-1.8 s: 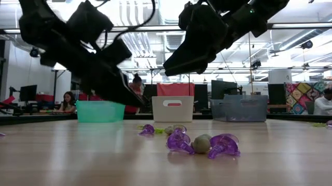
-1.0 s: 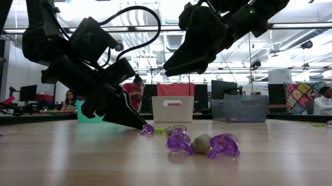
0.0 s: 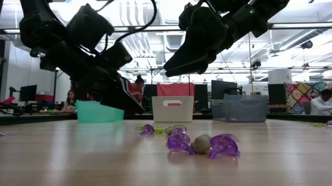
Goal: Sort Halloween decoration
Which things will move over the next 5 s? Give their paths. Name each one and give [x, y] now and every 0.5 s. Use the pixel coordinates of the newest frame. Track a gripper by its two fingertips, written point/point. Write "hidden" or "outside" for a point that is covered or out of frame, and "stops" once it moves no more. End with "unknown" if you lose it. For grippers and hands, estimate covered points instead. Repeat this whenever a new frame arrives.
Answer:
robot's left gripper: [142, 113]/[142, 113] [139, 118]/[139, 118] [137, 122]/[137, 122] [137, 131]/[137, 131] [138, 130]/[138, 130] [138, 130]/[138, 130] [120, 112]/[120, 112] [108, 40]/[108, 40] [96, 19]/[96, 19] [96, 29]/[96, 29] [79, 52]/[79, 52]
robot's right gripper: [167, 68]/[167, 74] [164, 94]/[166, 98] [159, 114]/[159, 114] [156, 122]/[156, 122] [151, 133]/[153, 130] [148, 133]/[148, 133] [143, 101]/[143, 101] [127, 73]/[127, 73] [107, 84]/[108, 85] [113, 81]/[117, 82] [188, 53]/[188, 56]

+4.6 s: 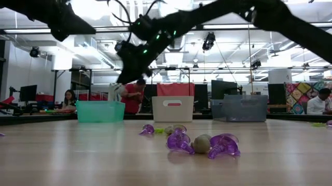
translucent purple spinning top: [1, 134] [1, 134] [1, 134] [1, 134] [1, 134] [1, 134] [8, 122] hidden hidden hidden hidden
robot's left gripper: [96, 33]/[96, 33] [70, 55]/[70, 53] [32, 100]/[28, 95] [12, 130]/[4, 129] [6, 126]/outside outside [19, 130]/[18, 131] [74, 83]/[74, 83] [6, 64]/[0, 62] outside outside
robot's right gripper: [120, 80]/[124, 81] [200, 39]/[199, 44] [233, 1]/[230, 10] [243, 22]/[240, 30] [242, 22]/[240, 29] [237, 18]/[234, 26] [235, 18]/[232, 25] [210, 31]/[207, 37] [219, 52]/[216, 59] [224, 49]/[220, 56] [232, 37]/[226, 46]

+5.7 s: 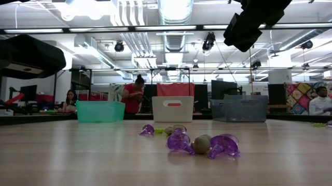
translucent purple spinning top: hidden [8, 145] [49, 103] hidden hidden hidden hidden hidden hidden hidden hidden
robot's left gripper: outside outside [41, 105]/[41, 105] [129, 34]/[129, 34] outside outside outside outside [159, 3]/[159, 3] [159, 14]/[160, 9] [159, 23]/[160, 18]
robot's right gripper: [234, 33]/[228, 42] [235, 33]/[228, 42] [235, 33]/[228, 42] [215, 14]/[208, 22] outside outside outside outside outside [163, 20]/[163, 21] [207, 74]/[207, 74]

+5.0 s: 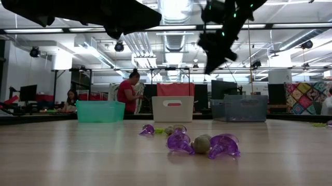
robot's left gripper: [159, 23]/[160, 18] [159, 25]/[161, 21] [159, 30]/[161, 26] [152, 53]/[153, 51] [136, 89]/[130, 89] [146, 97]/[140, 99] [152, 105]/[148, 109] [151, 121]/[147, 124] [149, 129]/[146, 133] [148, 130]/[146, 133] [147, 128]/[145, 130]
robot's right gripper: [207, 74]/[207, 74] [233, 101]/[234, 101] [231, 105]/[235, 105] [226, 88]/[231, 88] [217, 53]/[220, 56] [211, 40]/[212, 46] [210, 37]/[210, 43] stops

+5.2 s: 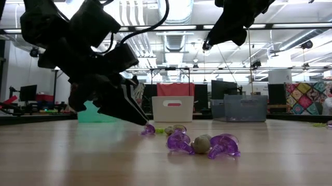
robot's left gripper: [146, 122]/[145, 123] [157, 82]/[157, 82] [169, 72]/[169, 73] [172, 88]/[173, 89] [170, 100]/[171, 100] [166, 103]/[166, 104] [165, 103]/[167, 104] [169, 70]/[170, 69] [170, 33]/[171, 30] [153, 19]/[153, 14] [154, 20]/[154, 15]
robot's right gripper: [209, 38]/[210, 43] [210, 38]/[210, 44] [216, 45]/[218, 51] [243, 75]/[244, 79] [261, 84]/[261, 87] [260, 82]/[260, 86] [261, 83]/[261, 87] [286, 91]/[289, 91] [301, 106]/[303, 102] [320, 120]/[317, 115] [318, 124]/[316, 120]

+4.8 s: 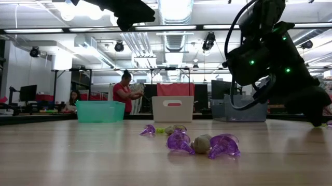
small green plastic decoration: [319, 125] hidden hidden [314, 125] [311, 125] [300, 125] [288, 125] [288, 125] [288, 125] [288, 125] [286, 124]
robot's left gripper: [154, 19]/[153, 14] [154, 19]/[154, 15] [154, 19]/[154, 14] [155, 12]/[154, 7] [155, 10]/[154, 5] [155, 10]/[154, 5] [154, 7]/[153, 1] stops
robot's right gripper: [319, 124]/[317, 119] [315, 126]/[314, 124] [308, 120]/[308, 120] [302, 106]/[302, 106] [318, 123]/[318, 123] [291, 118]/[291, 118] [264, 105]/[263, 105] [277, 94]/[283, 95] [289, 117]/[292, 115] [285, 125]/[287, 122] [282, 124]/[283, 123]

